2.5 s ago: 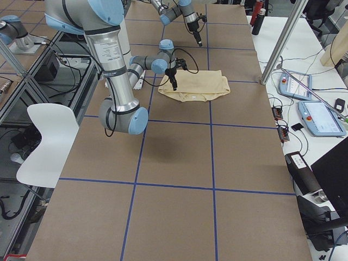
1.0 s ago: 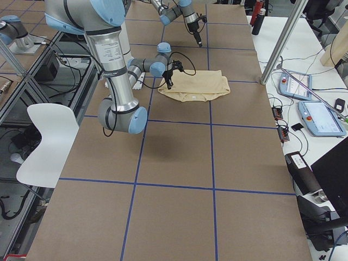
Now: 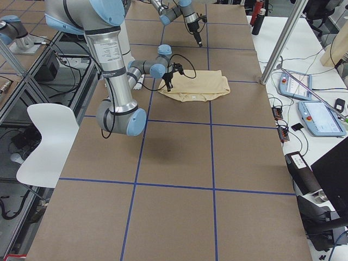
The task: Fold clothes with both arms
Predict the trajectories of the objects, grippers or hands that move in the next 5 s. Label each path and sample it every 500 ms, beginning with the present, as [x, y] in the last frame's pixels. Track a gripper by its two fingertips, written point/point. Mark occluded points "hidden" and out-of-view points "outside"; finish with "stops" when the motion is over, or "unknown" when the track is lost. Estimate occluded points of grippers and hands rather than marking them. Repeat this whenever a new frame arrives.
robot's right gripper: [169, 91]/[169, 91] [167, 95]/[167, 95] [168, 96]/[168, 96] [169, 97]/[169, 98] [167, 97]/[168, 100] [165, 95]/[165, 100] [171, 86]/[174, 95] [178, 87]/[181, 95] [179, 91]/[182, 99] [181, 92]/[183, 100] [181, 94]/[183, 103]

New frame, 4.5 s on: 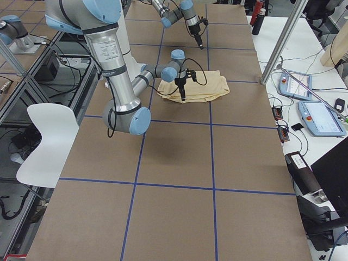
robot's right gripper: [181, 92]/[183, 101] [181, 94]/[183, 103] [181, 96]/[183, 104] [181, 99]/[183, 107] [181, 100]/[184, 109] [182, 102]/[185, 111] [186, 90]/[189, 99] [188, 93]/[192, 101] [190, 96]/[194, 104] [193, 97]/[197, 105] [195, 98]/[199, 107]

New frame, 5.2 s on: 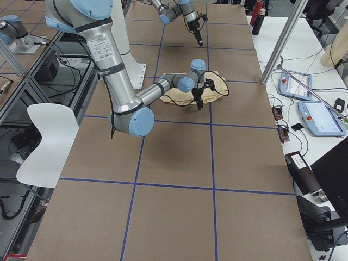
robot's right gripper: [195, 101]/[199, 110] [199, 95]/[203, 104] [203, 89]/[208, 97] [202, 92]/[207, 101] [202, 95]/[206, 103] [202, 96]/[207, 104] [206, 100]/[211, 108] [210, 98]/[215, 106] [215, 89]/[221, 97] [217, 93]/[223, 101] [218, 96]/[224, 105]

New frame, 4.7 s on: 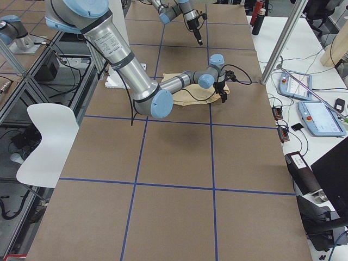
robot's left gripper: [200, 43]/[201, 45] [200, 43]/[201, 45] [200, 43]/[201, 45] [189, 50]/[190, 51] [172, 59]/[175, 60] [165, 68]/[168, 70] [165, 73]/[168, 76] stops
robot's right gripper: [217, 94]/[223, 102] [219, 98]/[225, 106] [220, 97]/[226, 106] [216, 92]/[221, 102] [205, 93]/[209, 104] [200, 95]/[203, 107] stops

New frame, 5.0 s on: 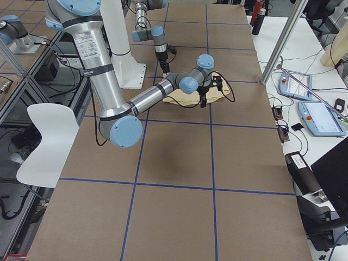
robot's right gripper: [200, 95]/[202, 107] [200, 95]/[202, 107] [200, 95]/[202, 107] [200, 96]/[202, 108] [194, 94]/[194, 105] [185, 90]/[181, 100] [176, 89]/[169, 98] [172, 90]/[165, 99] [168, 93]/[160, 101] [166, 95]/[158, 102] [165, 96]/[159, 101]

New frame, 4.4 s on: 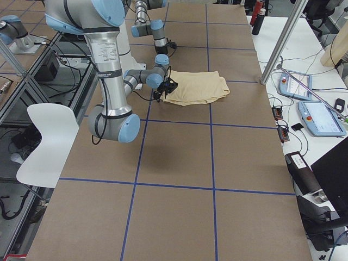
pale yellow shirt: [193, 88] [193, 88] [193, 88] [193, 88] [193, 88] [193, 87] [192, 87] [189, 86] [186, 86] [188, 84] [195, 83]
robot's left gripper: [167, 72]/[167, 72] [167, 72]/[167, 72] [167, 72]/[167, 72] [167, 72]/[167, 73] [167, 73]/[167, 73] [167, 73]/[167, 73] [166, 71]/[166, 71] [159, 69]/[159, 69] [157, 69]/[157, 69] [168, 62]/[168, 62] [185, 54]/[185, 54]
robot's right gripper: [166, 95]/[158, 102] [165, 96]/[159, 101] [165, 97]/[160, 101] [165, 97]/[161, 101] [165, 97]/[162, 100] [163, 97]/[163, 97] [163, 95]/[163, 95] [158, 93]/[157, 93] [155, 89]/[154, 89] [171, 80]/[171, 80] [192, 74]/[191, 74]

